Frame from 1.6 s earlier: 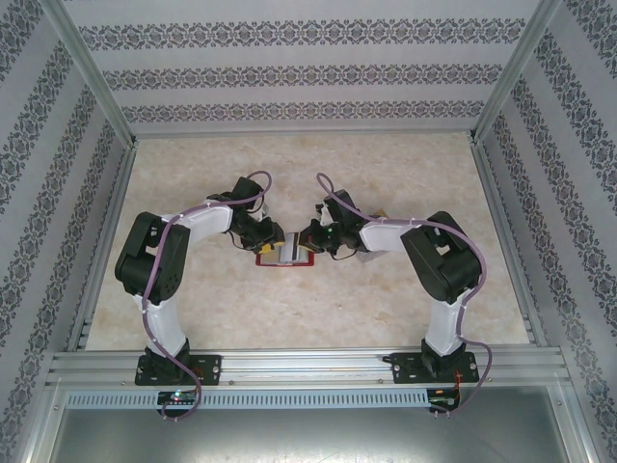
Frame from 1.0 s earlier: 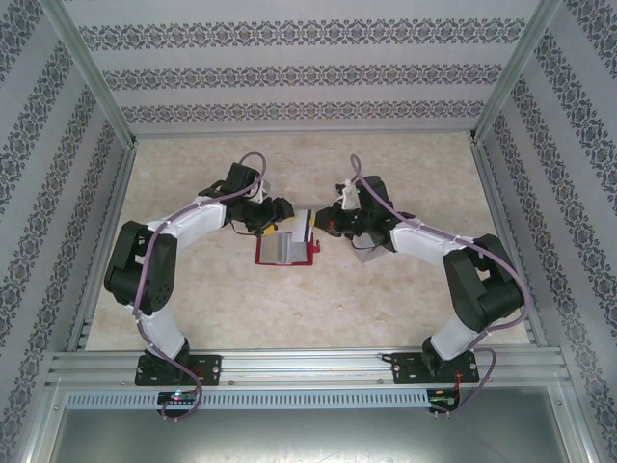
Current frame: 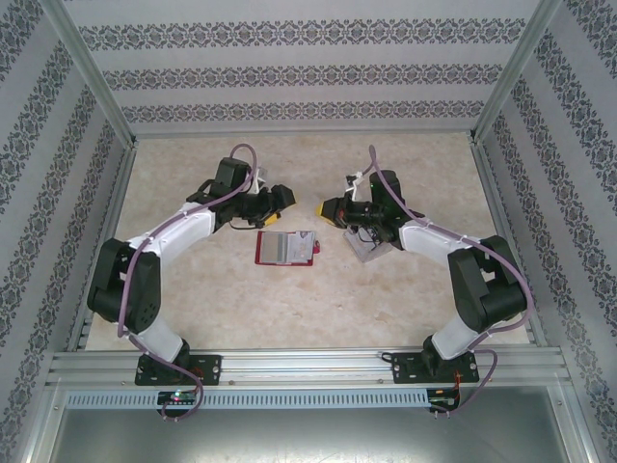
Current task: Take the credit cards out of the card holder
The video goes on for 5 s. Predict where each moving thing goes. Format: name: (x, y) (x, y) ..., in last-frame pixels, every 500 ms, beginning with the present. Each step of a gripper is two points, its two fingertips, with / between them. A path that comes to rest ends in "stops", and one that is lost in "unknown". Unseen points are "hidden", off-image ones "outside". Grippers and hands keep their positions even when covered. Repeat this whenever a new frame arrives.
red card holder: (286, 248) (286, 248) (286, 248) (286, 248) (286, 248) (286, 248) (302, 243) (321, 237) (322, 237) (309, 240) (294, 239)
white credit card: (304, 245) (304, 245) (304, 245) (304, 245) (304, 244) (305, 242) (313, 230) (323, 214) (321, 218) (297, 227) (299, 220)
robot's left gripper: (281, 215)/(296, 203) (285, 235)/(295, 229) (295, 240)/(300, 237) (293, 243)/(296, 241) (292, 245)/(296, 243) (292, 245)/(296, 243) (290, 243)/(302, 239) (261, 216)/(280, 209) (265, 235)/(281, 228) (259, 242)/(274, 235) (267, 234)/(282, 223)
robot's right gripper: (316, 213)/(316, 213) (305, 237)/(312, 240) (305, 250)/(312, 252) (311, 249)/(317, 252) (309, 248)/(314, 250) (306, 244)/(309, 246) (311, 240)/(312, 240) (328, 217)/(329, 217) (326, 223)/(327, 223) (303, 230)/(304, 230) (306, 223)/(306, 223)

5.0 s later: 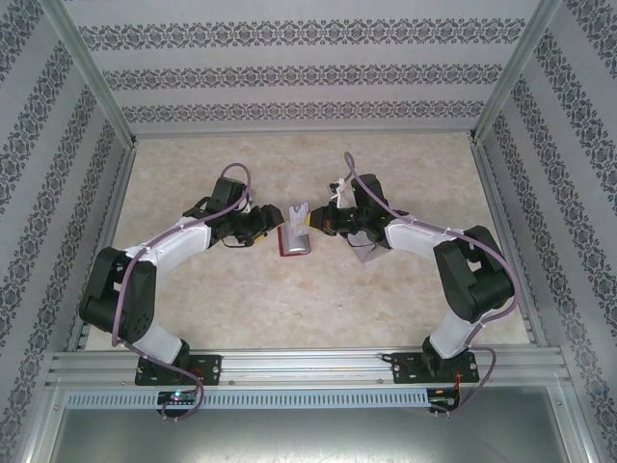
white credit card: (299, 220) (299, 218) (298, 214) (298, 209) (309, 207) (331, 212) (354, 218) (366, 224) (362, 232) stops
robot's left gripper: (267, 233)/(282, 223) (287, 230)/(299, 216) (294, 218)/(294, 218) (293, 211)/(293, 211) (300, 205)/(300, 204) (287, 212)/(300, 199) (256, 228)/(283, 216) stops
robot's right gripper: (306, 223)/(306, 223) (301, 220)/(301, 220) (305, 218)/(305, 219) (307, 212)/(313, 221) (306, 201)/(309, 207) (330, 196)/(330, 196) (370, 223)/(370, 223) (371, 230)/(371, 230) (368, 238)/(372, 238) (370, 229)/(385, 231) (359, 253)/(379, 260)

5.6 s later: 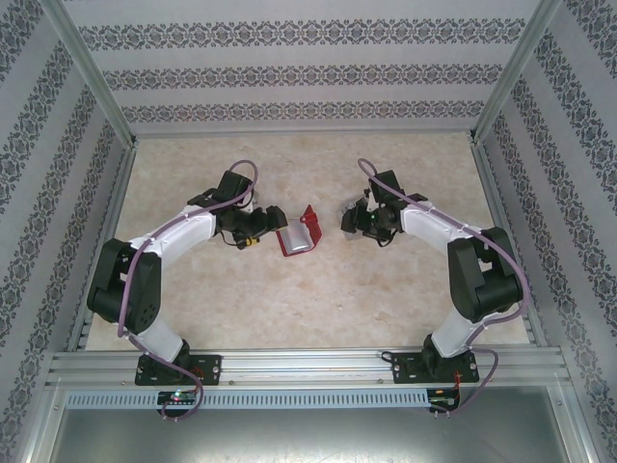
red card holder: (298, 234) (298, 234) (298, 234) (303, 233) (294, 240) (286, 247) stops
robot's left gripper: (260, 239)/(284, 227) (278, 235)/(290, 228) (282, 228)/(294, 222) (293, 226)/(297, 223) (281, 235)/(281, 235) (284, 234)/(294, 230) (298, 235)/(309, 228) (298, 234)/(307, 228) (275, 230)/(289, 222) (264, 250)/(280, 241) (265, 251)/(279, 243)
robot's right gripper: (346, 228)/(365, 233) (342, 229)/(360, 235) (340, 228)/(358, 234) (339, 229)/(355, 234) (335, 226)/(351, 231) (335, 226)/(350, 231) (322, 230)/(336, 233) (299, 242)/(304, 243) (304, 249)/(310, 250) stops

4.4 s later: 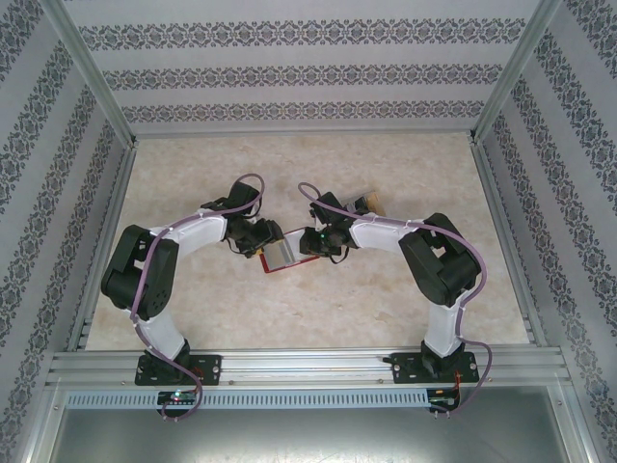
gold credit card: (275, 255) (275, 255) (275, 255) (275, 255) (277, 254) (281, 252) (288, 249) stops
robot's left gripper: (264, 250)/(280, 241) (266, 251)/(279, 244) (266, 248)/(276, 243) (265, 249)/(275, 243) (267, 251)/(276, 246) (273, 249)/(282, 244) (279, 245)/(288, 239) (274, 244)/(283, 240) (273, 241)/(279, 238) (276, 244)/(280, 243) (276, 247)/(279, 245)
robot's right gripper: (304, 250)/(311, 251) (304, 250)/(310, 251) (304, 250)/(310, 251) (304, 250)/(310, 251) (304, 250)/(310, 251) (304, 250)/(310, 251) (304, 250)/(310, 251) (312, 246)/(319, 247) (303, 234)/(312, 235) (294, 241)/(302, 243) (293, 244)/(299, 245)

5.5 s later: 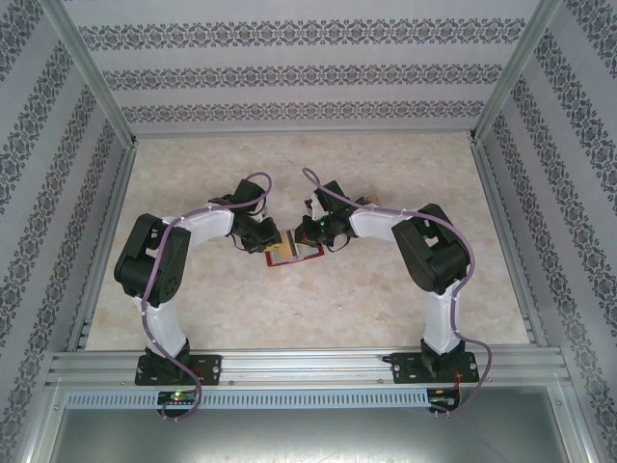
gold credit card: (286, 245) (290, 244) (290, 244) (301, 237) (331, 218) (367, 196) (380, 192) (377, 201) (374, 209) stops
robot's left gripper: (276, 247)/(279, 245) (276, 247)/(279, 245) (276, 247)/(279, 245) (274, 246)/(283, 241) (253, 222)/(278, 214) (222, 210)/(255, 203) (218, 213)/(251, 207) (221, 216)/(253, 209) (222, 217)/(254, 210) (215, 226)/(247, 216) (211, 231)/(242, 219)
robot's right gripper: (296, 242)/(296, 242) (297, 242)/(302, 244) (295, 243)/(299, 245) (305, 238)/(306, 238) (325, 211)/(326, 211) (379, 185)/(380, 185) (384, 192)/(384, 192) (382, 203)/(382, 203) (377, 197)/(388, 197) (307, 219)/(323, 216) (282, 247)/(295, 245)

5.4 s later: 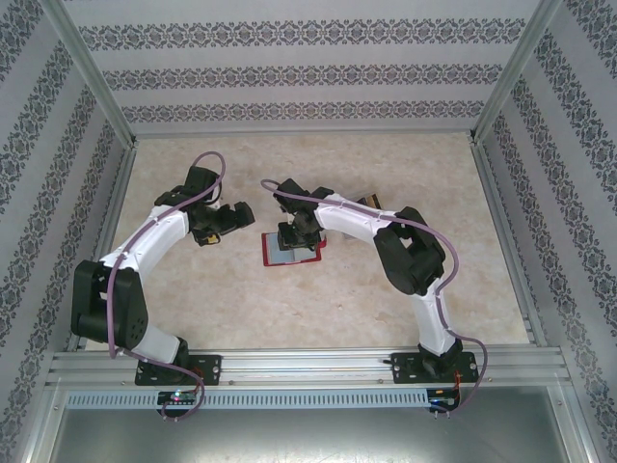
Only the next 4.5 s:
robot's left gripper: (219, 235)/(249, 222) (241, 245)/(260, 233) (260, 250)/(270, 243) (266, 249)/(274, 244) (269, 250)/(276, 244) (270, 248)/(276, 244) (269, 249)/(277, 244) (271, 249)/(278, 244) (276, 250)/(281, 247) (277, 247)/(279, 246)

